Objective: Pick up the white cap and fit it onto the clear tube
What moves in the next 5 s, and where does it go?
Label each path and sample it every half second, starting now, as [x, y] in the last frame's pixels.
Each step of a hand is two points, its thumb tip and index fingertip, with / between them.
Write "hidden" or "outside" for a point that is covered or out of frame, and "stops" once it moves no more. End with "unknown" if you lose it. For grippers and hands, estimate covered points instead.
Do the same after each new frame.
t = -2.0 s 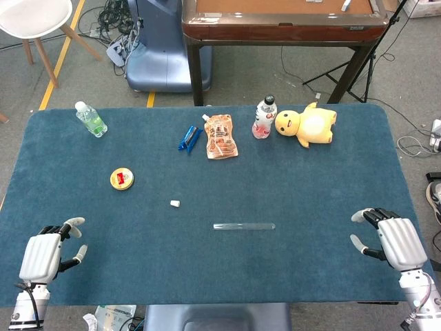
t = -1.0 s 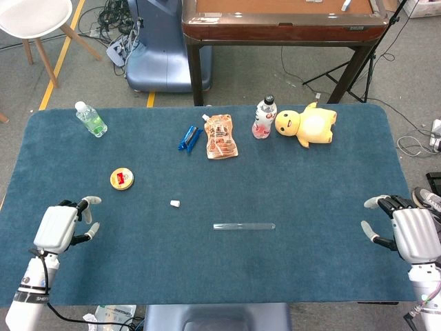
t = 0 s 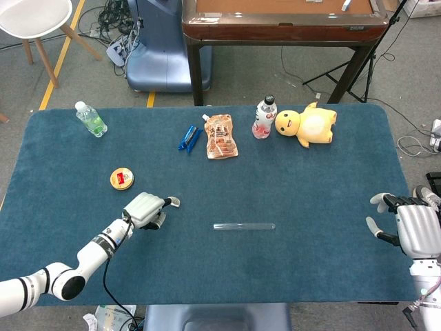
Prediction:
left robot hand: [164, 214]/[178, 205] [169, 216]/[182, 205] [172, 215]/[184, 205] [166, 214]/[178, 204] [158, 211]/[170, 201] [158, 207]/[172, 197] [169, 208]/[174, 194] [168, 206]/[173, 194] [167, 205]/[171, 196] stops
right robot hand: [367, 218]/[371, 201] [369, 219]/[373, 202] [372, 218]/[376, 201] [371, 219]/[375, 202] [371, 220]/[374, 203] [371, 221]/[374, 204] [373, 221]/[376, 204] [376, 223]/[379, 206] stops

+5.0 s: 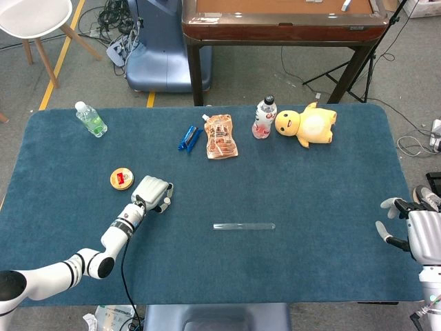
small white cap: [167, 201] [168, 200] [162, 201] [153, 207] [150, 214] [150, 215] [149, 213] [147, 206] [149, 196] [158, 192] [170, 194]
clear test tube: [244, 226] [244, 226] [244, 226] [244, 226] [244, 226] [243, 226] [241, 222] [239, 215] [230, 208] [216, 205] [207, 205]
left robot hand: [167, 204]/[170, 197] [168, 203]/[169, 196] [161, 205]/[163, 196] [152, 212]/[154, 203] [148, 218]/[150, 209] [149, 220]/[151, 211] [148, 217]/[149, 208] [147, 210]/[148, 201] [147, 200]/[148, 190] [156, 196]/[157, 186] [167, 199]/[170, 189]
right robot hand: [377, 222]/[381, 205] [375, 223]/[379, 206] [336, 222]/[337, 206] [284, 226]/[283, 211] [256, 230]/[254, 217] [245, 231]/[244, 219] [238, 226]/[237, 216] [234, 219]/[235, 210] [224, 211]/[225, 202] [209, 208]/[210, 199] [201, 209]/[202, 200]

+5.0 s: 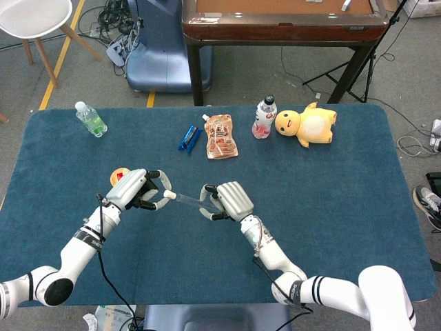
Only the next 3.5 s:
small white cap: [170, 194] [174, 195] [176, 195] [174, 196] [180, 198] [210, 201] [218, 200] [217, 201]
clear test tube: [207, 205] [207, 205] [208, 205] [207, 205] [213, 205] [242, 204] [249, 202] [248, 203]
left robot hand: [167, 199]/[170, 189] [172, 199]/[174, 190] [174, 199]/[175, 190] [174, 200]/[176, 188] [170, 201]/[178, 177] [160, 201]/[167, 172] [158, 205]/[164, 175] [157, 207]/[163, 178]
right robot hand: [201, 209]/[202, 200] [201, 209]/[201, 200] [197, 208]/[198, 199] [196, 206]/[197, 198] [205, 208]/[206, 199] [236, 208]/[237, 200] [243, 206]/[244, 198] [243, 206]/[242, 193]

